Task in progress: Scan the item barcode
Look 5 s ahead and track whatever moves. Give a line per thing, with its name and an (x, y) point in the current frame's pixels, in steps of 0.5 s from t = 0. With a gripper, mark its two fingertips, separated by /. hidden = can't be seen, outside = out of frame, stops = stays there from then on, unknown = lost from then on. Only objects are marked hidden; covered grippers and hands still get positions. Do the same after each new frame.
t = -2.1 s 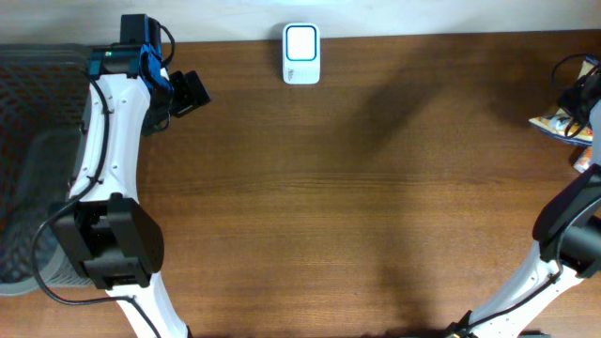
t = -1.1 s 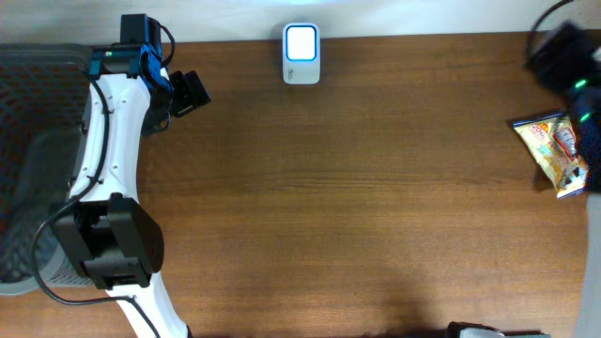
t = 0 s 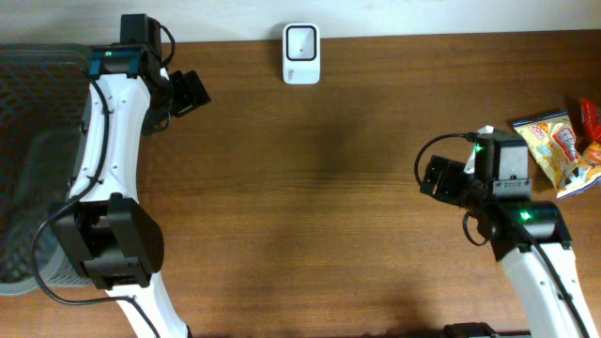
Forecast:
robot's left gripper: (162, 125)/(203, 103) (162, 125)/(203, 103) (162, 125)/(203, 103) (162, 125)/(203, 103) (162, 125)/(203, 103) (162, 125)/(203, 103) (163, 125)/(204, 103) (163, 125)/(204, 103) (163, 125)/(204, 103) (163, 126)/(204, 104) (157, 123)/(210, 116)
robot's right gripper: (428, 165)/(476, 177) (417, 198)/(465, 201) (425, 208)/(477, 204) (407, 208)/(456, 193) (416, 204)/(469, 191) (415, 201)/(467, 191) (430, 204)/(481, 202) (437, 201)/(489, 204) stops

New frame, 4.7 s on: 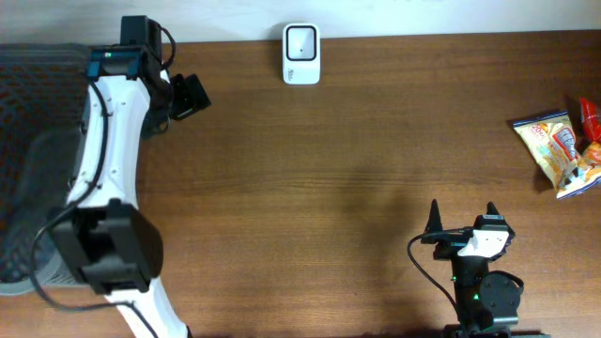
robot's left gripper: (161, 128)/(203, 107) (162, 158)/(215, 157) (158, 218)/(211, 219) (147, 200)/(205, 202) (157, 213)/(209, 213) (156, 214)/(207, 214) (146, 217)/(198, 212) (142, 218)/(195, 211) (137, 220)/(189, 210) stops

